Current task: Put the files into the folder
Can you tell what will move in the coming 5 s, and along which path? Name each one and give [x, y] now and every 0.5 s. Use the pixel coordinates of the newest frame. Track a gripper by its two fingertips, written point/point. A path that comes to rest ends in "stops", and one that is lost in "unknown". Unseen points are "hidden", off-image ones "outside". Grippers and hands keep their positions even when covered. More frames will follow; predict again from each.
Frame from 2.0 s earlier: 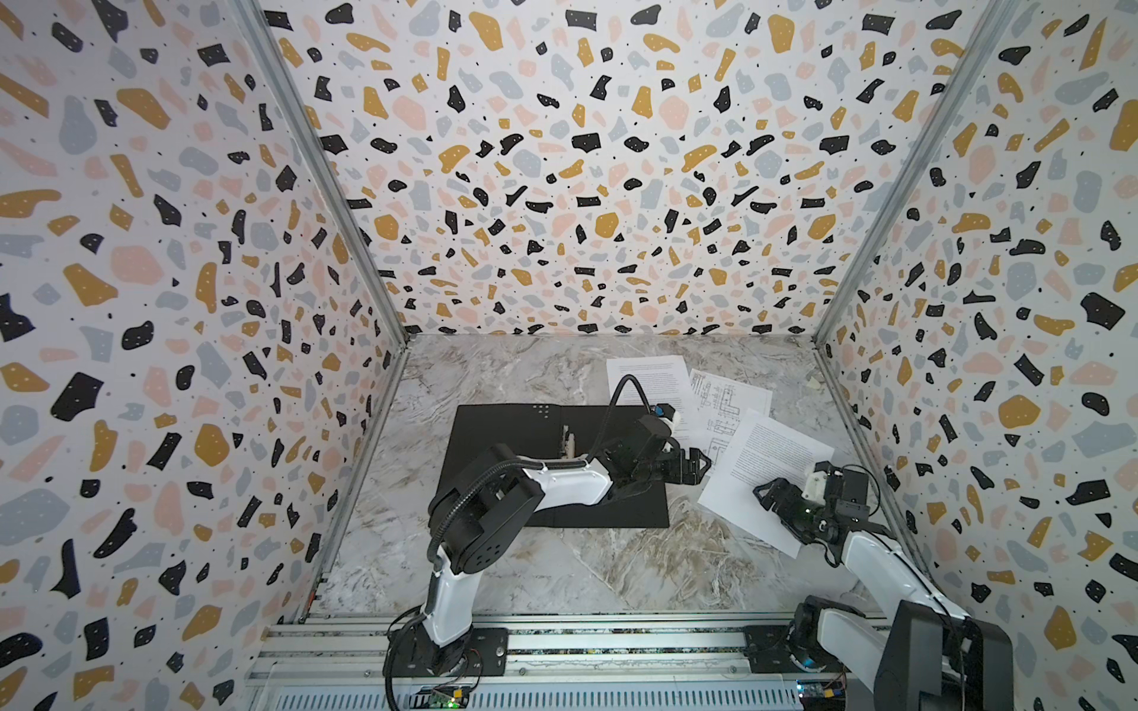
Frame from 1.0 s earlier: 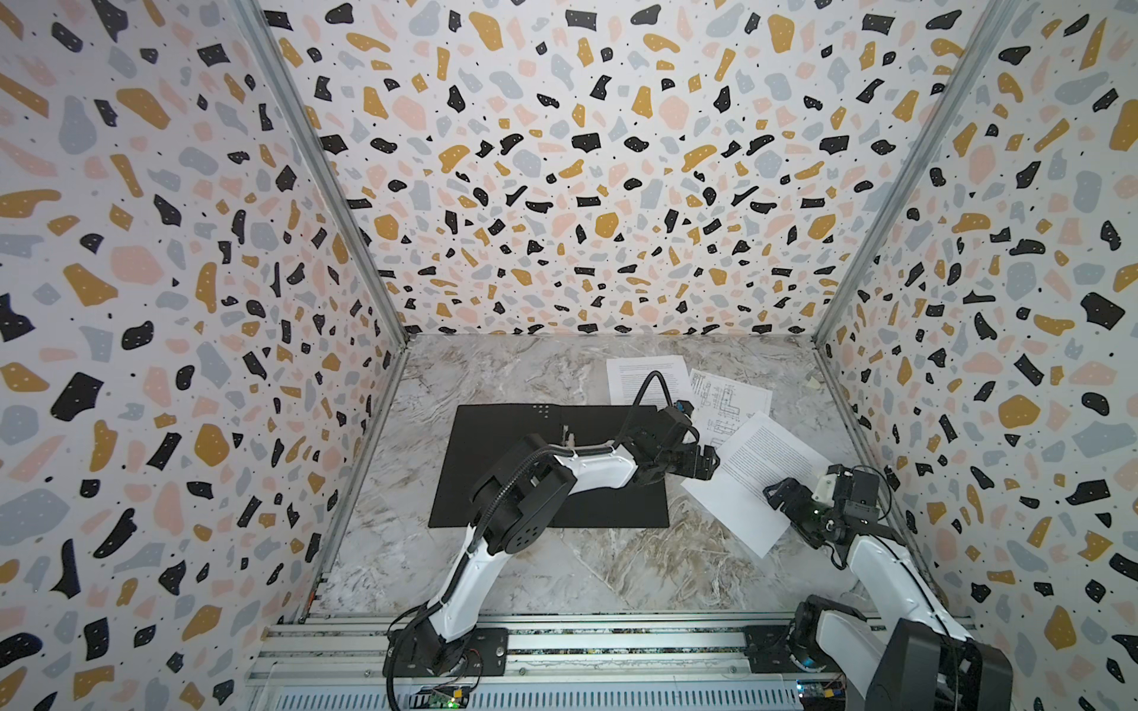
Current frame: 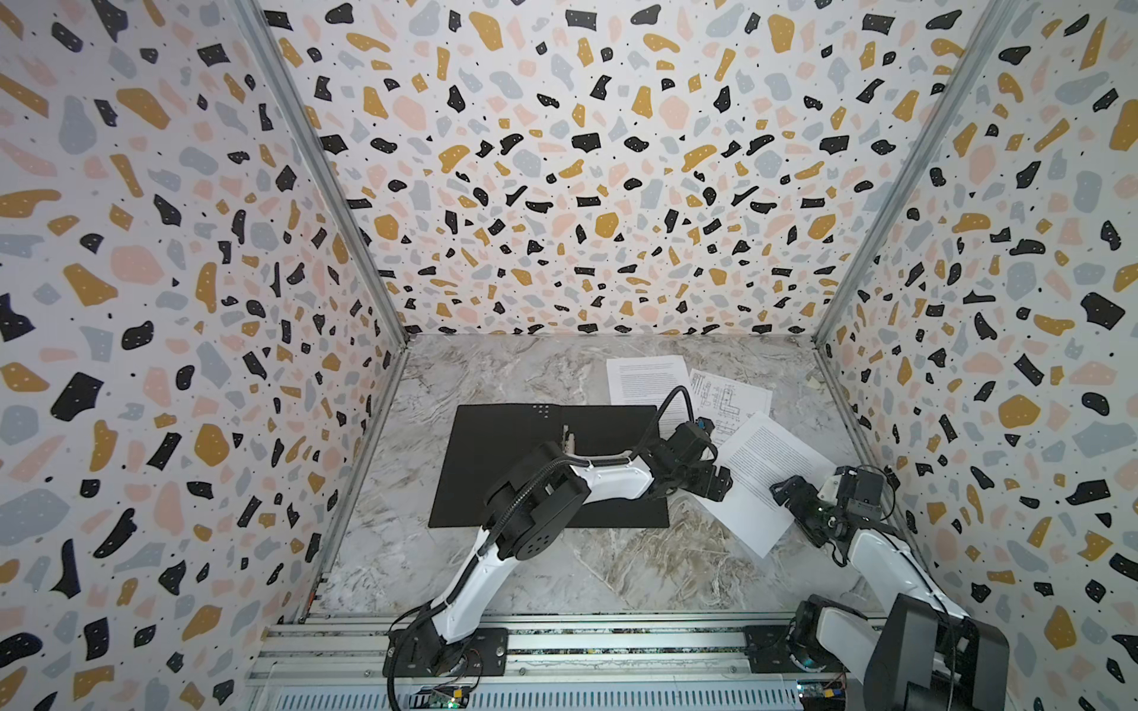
left gripper: [733, 480]/[722, 501] [737, 483]/[725, 505] [740, 486]/[728, 507] [741, 486]/[728, 508] [729, 498]/[715, 517] [743, 510]/[718, 530] [740, 508]/[717, 531] [743, 506]/[723, 528] [745, 503]/[729, 524] stops

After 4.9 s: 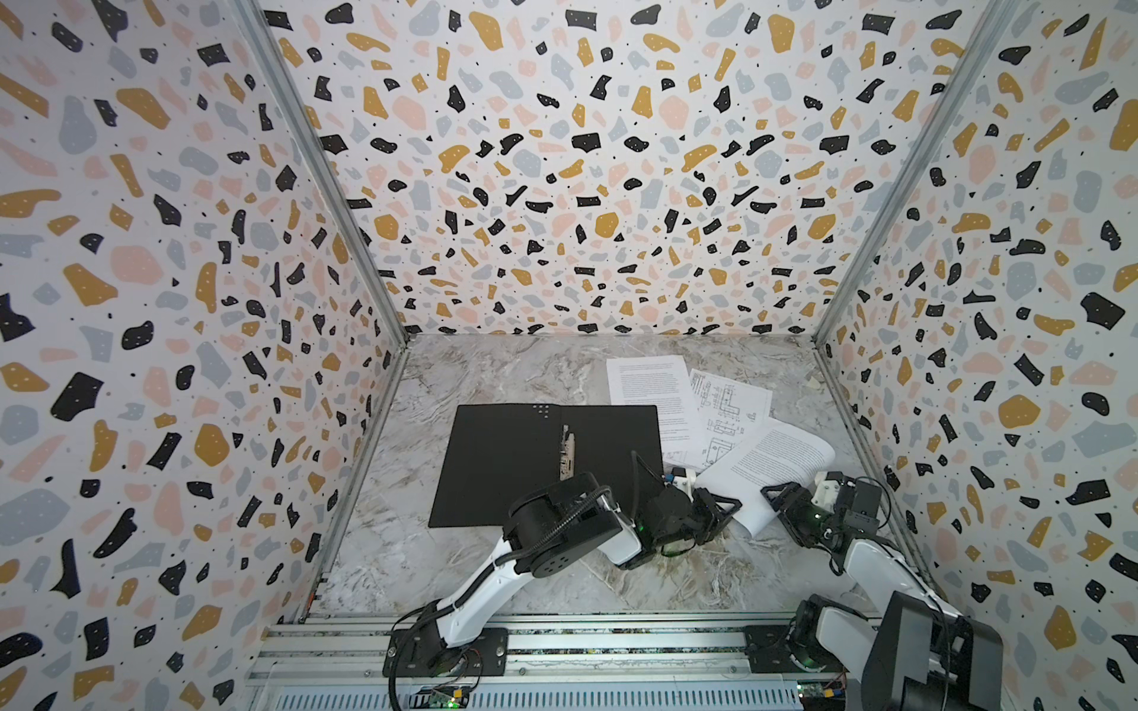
white sheet with printed text: [763, 473] [761, 475] [733, 444] [663, 386] [642, 412] [639, 431] [638, 439] [636, 439] [632, 438] [624, 433] [615, 428]
left gripper: [742, 503]/[731, 519] [742, 499]/[734, 510] [720, 446]/[716, 454] [660, 384]/[656, 390] [632, 429]/[629, 436] [628, 450]/[625, 458] [627, 461]/[621, 472] [627, 467]/[616, 487] [620, 470]/[607, 496] [597, 465]/[587, 487] [575, 460]/[568, 479]
right gripper: [761, 489]/[775, 508] [763, 489]/[777, 510] [767, 469]/[784, 493] [740, 452]/[759, 477] [708, 453]/[731, 476] [683, 450]/[699, 473] [670, 446]/[681, 468] [669, 441]/[681, 460] [665, 434]/[677, 451] [651, 423]/[660, 436] [638, 412]/[644, 421]

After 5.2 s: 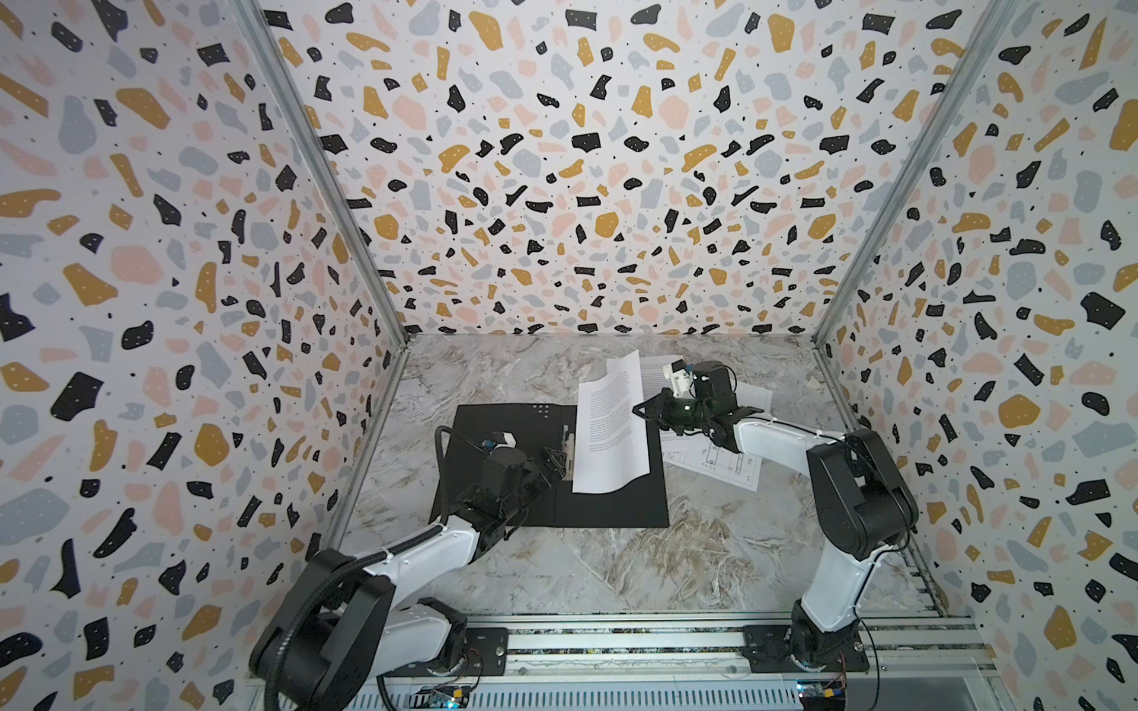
white sheet with printed text: [612, 427] [610, 437] [608, 457] stops
right gripper: [633, 409]/[638, 416] [630, 416]/[635, 423] [631, 434]/[636, 439] [638, 446]/[641, 451] [640, 440]/[643, 446] [639, 440]/[642, 445] [640, 444]/[644, 450] [642, 444]/[646, 450] [644, 444]/[648, 450] [644, 444]/[653, 454] [644, 444]/[658, 457]

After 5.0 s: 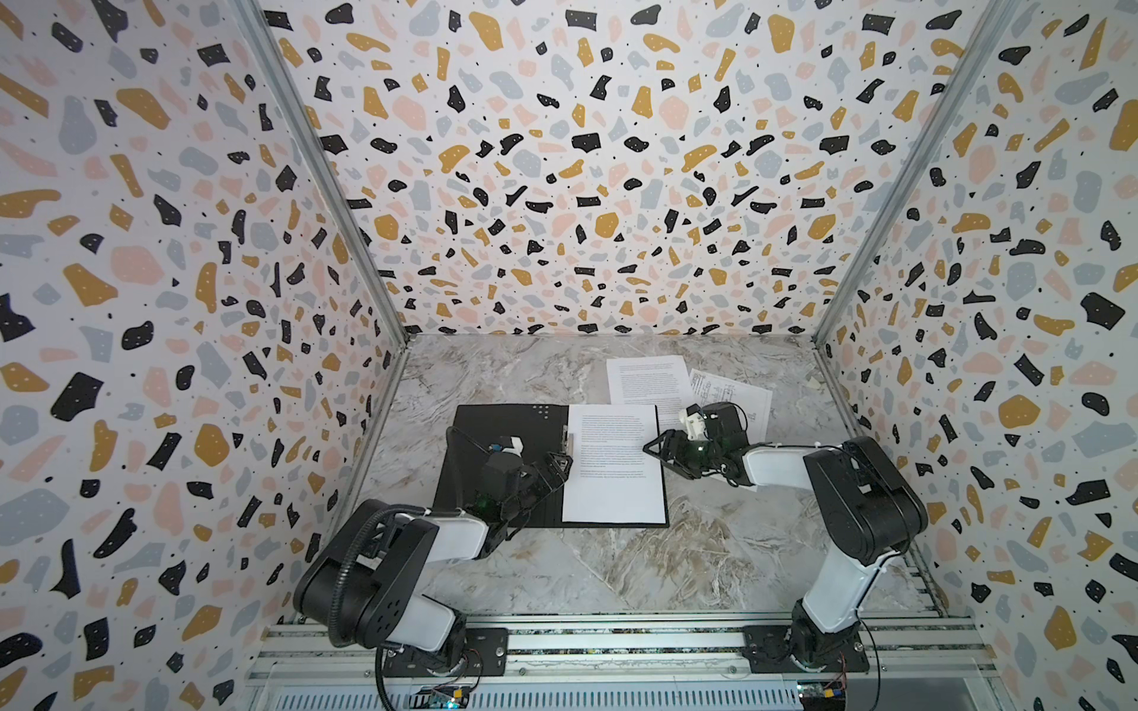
white sheet with printed diagrams: [720, 427] [720, 427] [720, 427] [720, 427] [721, 429] [727, 442] [732, 455] stops
left gripper: [573, 459]/[565, 478] [571, 460]/[565, 478] [569, 462]/[564, 480] [566, 462]/[560, 481] [575, 457]/[570, 477] [615, 450]/[609, 472] [655, 442]/[648, 466] [685, 447]/[678, 471] [709, 460]/[702, 483] [730, 472]/[723, 493] [735, 476]/[727, 497]
right gripper: [644, 444]/[658, 457] [649, 444]/[667, 459] [670, 428]/[688, 446] [690, 435]/[704, 451] [703, 446]/[716, 461] [721, 453]/[734, 470] [739, 461]/[751, 480] [751, 464]/[763, 483] [759, 464]/[772, 483] stops

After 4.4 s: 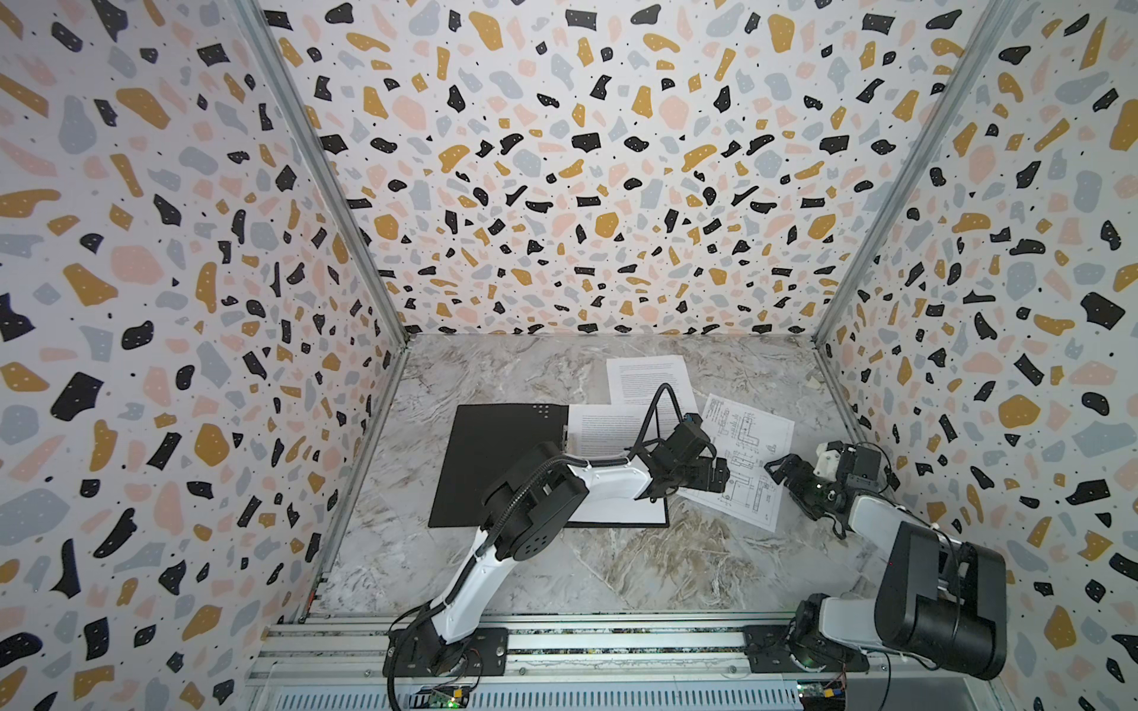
left gripper: [729, 471]/[722, 492] [734, 475]/[726, 496] [739, 479]/[731, 500] [743, 482]/[734, 504] [740, 486]/[730, 509] [746, 497]/[732, 517] [754, 505]/[731, 524] [752, 508]/[726, 530] [752, 503]/[727, 529] [745, 494]/[727, 521] [740, 494]/[725, 518]
right gripper: [765, 464]/[779, 483] [760, 467]/[776, 486] [755, 469]/[772, 489] [752, 473]/[770, 492] [752, 481]/[770, 500] stops

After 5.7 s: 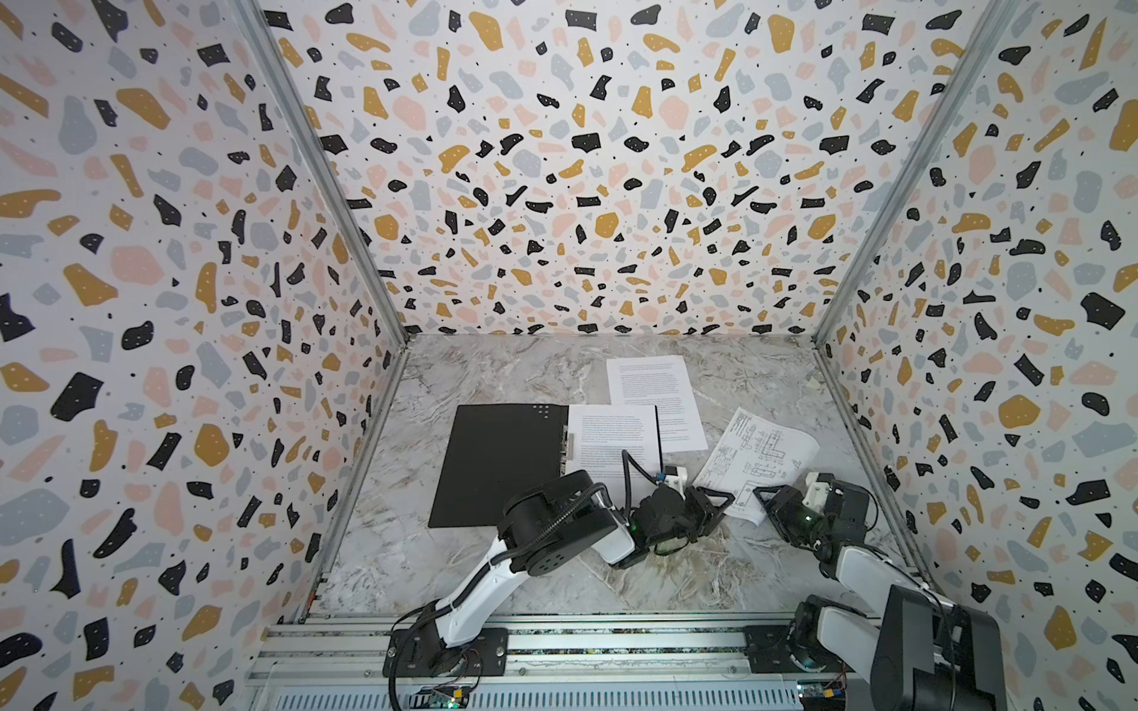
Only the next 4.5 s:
white sheet with printed diagrams: [752, 466] [752, 466] [752, 466] [751, 465] [753, 466] [755, 469] [760, 471] [763, 473] [770, 471] [781, 468]
right gripper: [752, 489]/[768, 510] [752, 488]/[768, 510] [752, 487]/[768, 508] [754, 483]/[770, 506] [767, 480]/[783, 506] [778, 480]/[793, 503] [786, 478]/[798, 496] [789, 479]/[798, 491] [794, 476]/[800, 485] [801, 468]/[806, 476]

